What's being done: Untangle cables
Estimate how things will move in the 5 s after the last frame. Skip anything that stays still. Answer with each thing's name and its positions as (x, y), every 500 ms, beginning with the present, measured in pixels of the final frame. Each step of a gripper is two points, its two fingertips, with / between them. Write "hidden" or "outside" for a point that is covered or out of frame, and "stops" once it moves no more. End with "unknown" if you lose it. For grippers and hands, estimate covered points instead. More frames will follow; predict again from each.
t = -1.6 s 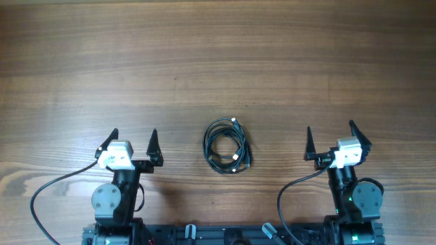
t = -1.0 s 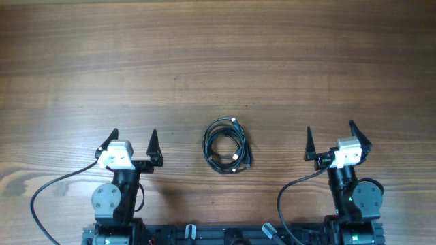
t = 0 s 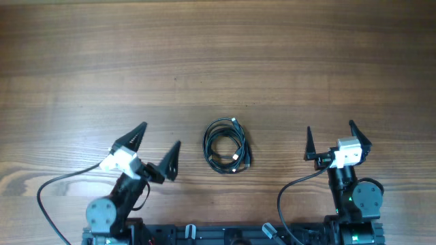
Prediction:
robot's left gripper: (146, 123)/(177, 141) (137, 118)/(170, 137) (158, 106)/(184, 113) (154, 123)/(188, 116) (178, 131)/(211, 126) (178, 131)/(211, 126) (180, 127)/(212, 121) (181, 126)/(213, 118) (180, 127)/(213, 119) (181, 124)/(213, 116) (183, 119)/(215, 112)
robot's right gripper: (309, 128)/(349, 121) (309, 128)/(349, 121) (309, 128)/(349, 121) (310, 128)/(349, 121) (309, 128)/(349, 121) (294, 136)/(331, 120) (294, 136)/(330, 120) (291, 138)/(327, 120) (275, 196)/(294, 151) (299, 129)/(299, 106) (319, 94)/(339, 106)

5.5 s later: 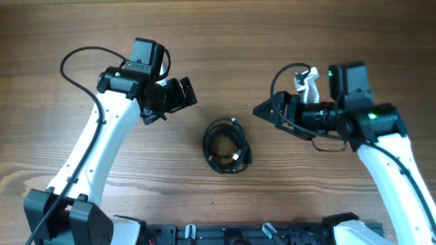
long black USB cable: (227, 144) (227, 144) (227, 144) (227, 144) (227, 144) (224, 140) (219, 131) (220, 126) (221, 125) stops
robot's left gripper: (164, 112)/(195, 99) (157, 111)/(189, 99) (143, 117)/(174, 101) (143, 115)/(175, 100) (143, 115)/(175, 100) (143, 115)/(175, 100) (144, 123)/(175, 108) (150, 126)/(180, 111) (154, 126)/(184, 112) (154, 128)/(184, 113) (155, 121)/(185, 107)
robot's right gripper: (255, 112)/(276, 123) (232, 138)/(260, 142) (234, 137)/(257, 140) (235, 136)/(260, 140) (236, 147)/(246, 147) (236, 141)/(236, 141) (215, 105)/(215, 105) (221, 97)/(221, 97) (215, 91)/(215, 91) (219, 87)/(219, 87) (220, 86)/(220, 86)

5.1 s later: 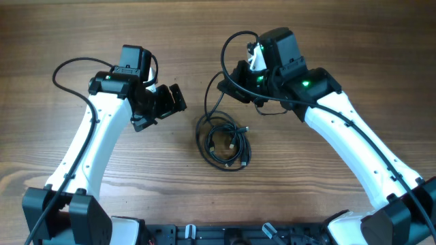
long black USB cable: (222, 122) (219, 99) (216, 76) (237, 63) (253, 53) (250, 50) (248, 48) (244, 48) (240, 49) (278, 56) (320, 82)
tightly coiled black cable: (225, 144) (228, 127) (230, 111) (230, 112) (230, 112) (230, 113) (230, 113) (232, 113) (234, 113) stops
loosely looped black cable: (224, 144) (216, 132) (208, 120) stops
robot's left gripper: (155, 120)/(185, 106) (155, 120)/(185, 106) (155, 121)/(185, 106) (155, 121)/(185, 106) (156, 121)/(185, 107) (221, 106)/(248, 121) (231, 72)/(243, 78) (241, 53)/(241, 53) (237, 40)/(237, 40) (238, 68)/(239, 68) (258, 88)/(286, 99)
robot's right gripper: (220, 86)/(220, 86) (211, 77)/(211, 77) (221, 56)/(221, 56) (252, 12)/(252, 12) (288, 30)/(288, 30) (273, 26)/(273, 27) (272, 30)/(272, 30) (270, 34)/(270, 34) (266, 37)/(266, 37) (305, 22)/(305, 22) (369, 37)/(369, 37)

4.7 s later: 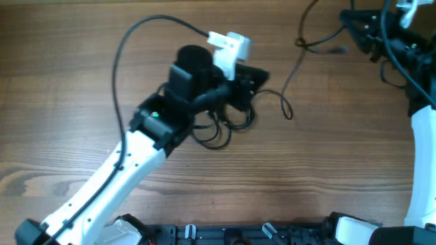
long black USB cable: (304, 60) (330, 97) (349, 114) (349, 114) (346, 113) (330, 107) (324, 72) (319, 38) (323, 16) (342, 13) (362, 10)
robot's left gripper: (261, 73)/(264, 75) (229, 92)/(264, 100) (217, 96)/(253, 103) stops
robot's right gripper: (340, 14)/(340, 15) (392, 87)/(392, 87) (365, 99)/(391, 125) (346, 102)/(374, 125) (350, 112)/(378, 131) (345, 109)/(346, 109) outside outside outside/(417, 14) (402, 46)/(427, 71) (405, 51)/(405, 51)

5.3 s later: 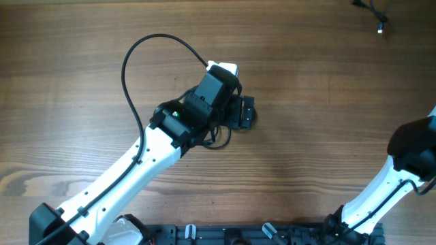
long black USB cable: (373, 9) (392, 22) stops
tightly coiled black cable: (236, 112) (236, 112) (236, 112) (236, 112) (236, 112) (236, 112) (236, 112) (234, 109) (225, 92) (219, 92) (218, 92)
robot's left gripper: (216, 99)/(251, 106) (215, 99)/(250, 105) (165, 109)/(198, 99) (127, 120)/(156, 99) (121, 128)/(149, 106) (127, 128)/(154, 105) (128, 128)/(154, 105) (129, 127)/(155, 104) (178, 121)/(208, 111) (188, 116)/(219, 107) (164, 120)/(196, 106)
robot's right gripper: outside (371, 19)/(391, 41) (341, 31)/(370, 48) (227, 100)/(258, 95) (212, 128)/(231, 123) (220, 136)/(237, 124) (227, 121)/(237, 113) (229, 110)/(230, 109) (225, 85)/(225, 85) (220, 84)/(221, 85) (253, 85)/(254, 86)

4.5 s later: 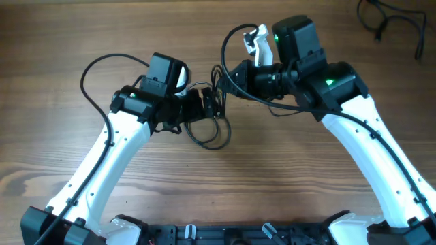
tightly coiled black cable: (219, 92) (218, 92) (213, 97) (208, 100) (208, 101) (208, 101) (214, 100) (219, 98) (213, 97) (208, 96) (213, 101)
robot's left gripper: (188, 116)/(219, 107) (164, 120)/(196, 106) (148, 121)/(179, 104) (142, 119)/(172, 101) (142, 120)/(173, 102) (142, 120)/(173, 101) (143, 119)/(173, 101) (167, 113)/(196, 98) (164, 113)/(193, 98) (163, 113)/(192, 98) (133, 119)/(157, 94)
robot's right gripper: (220, 84)/(221, 85) (253, 85)/(254, 86) (264, 76)/(281, 82) (223, 105)/(237, 109) (231, 105)/(244, 109) (234, 105)/(242, 108) (241, 100)/(241, 100) (230, 78)/(243, 82) (219, 121)/(236, 114) (207, 133)/(219, 118) (205, 130)/(216, 114)

